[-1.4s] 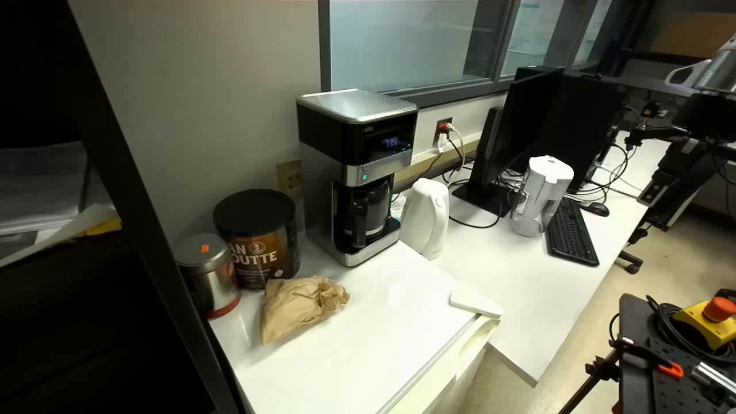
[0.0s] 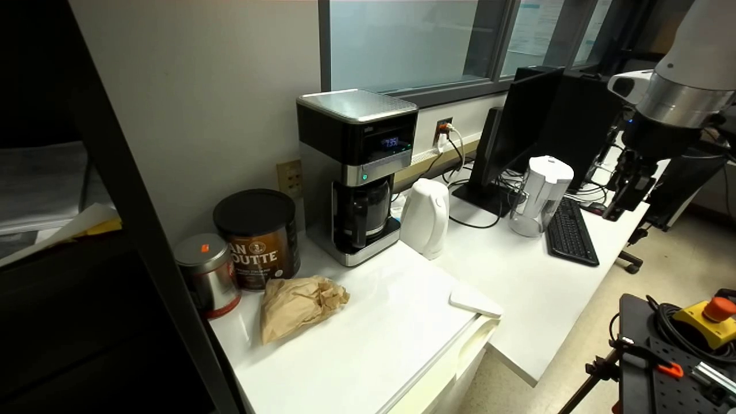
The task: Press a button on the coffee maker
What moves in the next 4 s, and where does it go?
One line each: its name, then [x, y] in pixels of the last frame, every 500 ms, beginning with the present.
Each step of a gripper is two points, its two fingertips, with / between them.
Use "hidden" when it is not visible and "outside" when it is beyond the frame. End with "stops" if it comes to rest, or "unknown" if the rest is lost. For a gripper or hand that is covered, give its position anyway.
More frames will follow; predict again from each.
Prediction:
gripper: [614, 191]/[611, 219] [555, 175]/[553, 189] [514, 163]/[514, 163] [482, 151]/[482, 152] [454, 155]/[453, 155] [436, 154]/[436, 155] [423, 156]/[422, 157] [412, 155]/[412, 155] [407, 157]/[407, 158]

